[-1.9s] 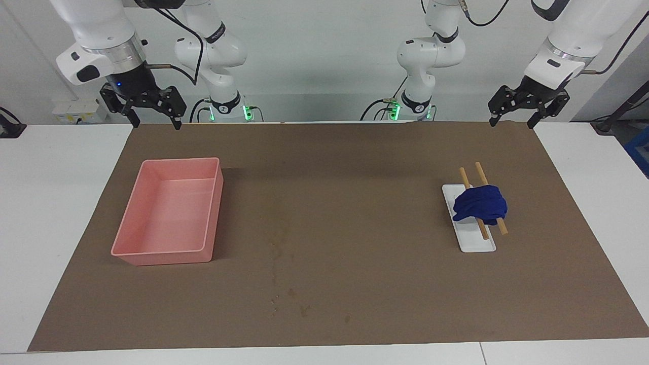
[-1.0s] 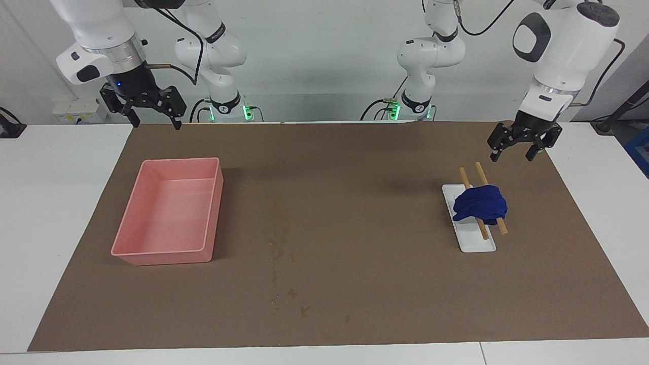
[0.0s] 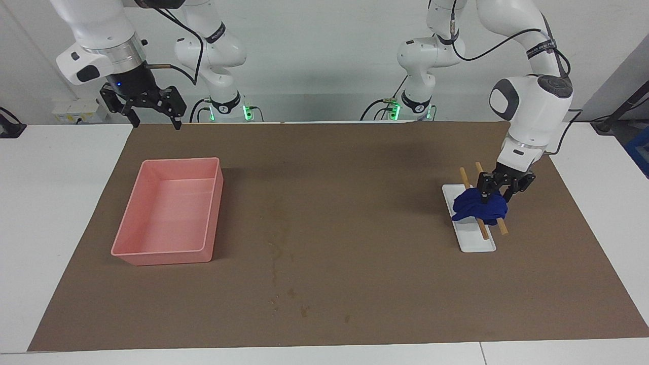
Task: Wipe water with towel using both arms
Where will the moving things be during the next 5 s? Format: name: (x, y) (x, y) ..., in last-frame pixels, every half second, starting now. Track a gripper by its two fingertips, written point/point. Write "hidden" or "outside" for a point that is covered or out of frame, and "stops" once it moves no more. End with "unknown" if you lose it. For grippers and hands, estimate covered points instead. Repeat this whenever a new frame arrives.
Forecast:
blue towel: (481, 204) (480, 205) (479, 202) (473, 185) (430, 172) (378, 163) (353, 160) (334, 157) (327, 153) (325, 148) (324, 147)
robot's left gripper: (485, 202)/(507, 200) (487, 203)/(502, 202) (494, 196)/(501, 196) (483, 175)/(485, 173) (437, 161)/(436, 157) (389, 155)/(387, 150) (361, 151)/(359, 146) (348, 148)/(346, 144) (338, 138)/(335, 134) (332, 134)/(330, 129) (332, 134)/(330, 129)
robot's right gripper: (138, 124)/(177, 127) (138, 124)/(177, 127) (138, 124)/(177, 127) (138, 124)/(177, 127) (140, 124)/(178, 126) (160, 119)/(194, 124) (229, 119)/(249, 132) (285, 118)/(294, 138) (312, 133)/(317, 155) (317, 142)/(320, 158) (322, 148)/(322, 152)

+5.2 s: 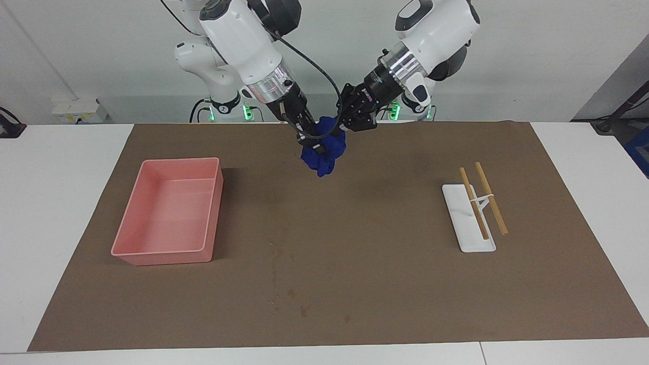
blue towel: (323, 147) (315, 154) (297, 151) (285, 159) (276, 172) (277, 182) (272, 212) (269, 238) (257, 228) (213, 198) (183, 195)
robot's left gripper: (332, 133)/(330, 129) (350, 146)/(338, 126) (416, 168)/(401, 149) (453, 171)/(462, 159) (480, 162)/(509, 158) (475, 141)/(509, 142) (478, 137)/(512, 139) stops
robot's right gripper: (322, 148)/(322, 152) (313, 153)/(314, 157) (296, 149)/(298, 151) (277, 159)/(280, 161) (279, 174)/(281, 176) (274, 197)/(276, 199) (274, 221)/(276, 222) (270, 246)/(272, 248) (261, 238)/(264, 240) (216, 188)/(219, 190) (158, 205)/(162, 207)

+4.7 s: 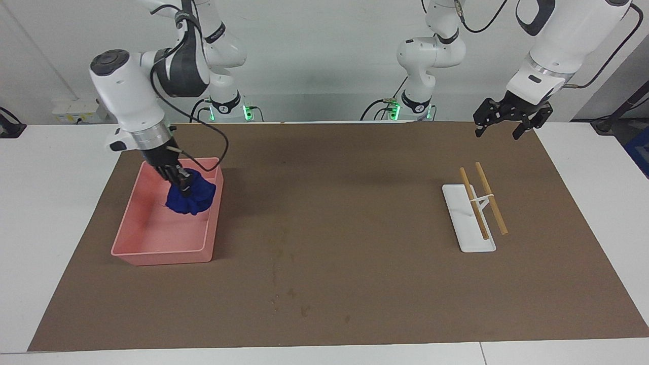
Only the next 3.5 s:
blue towel: (191, 193) (178, 196) stops
robot's right gripper: (185, 193)/(188, 195) (166, 205)/(169, 206) (171, 182)/(184, 186) (139, 169)/(168, 175) (135, 142)/(171, 147) (133, 132)/(170, 136) (135, 129)/(172, 133) (141, 128)/(178, 132)

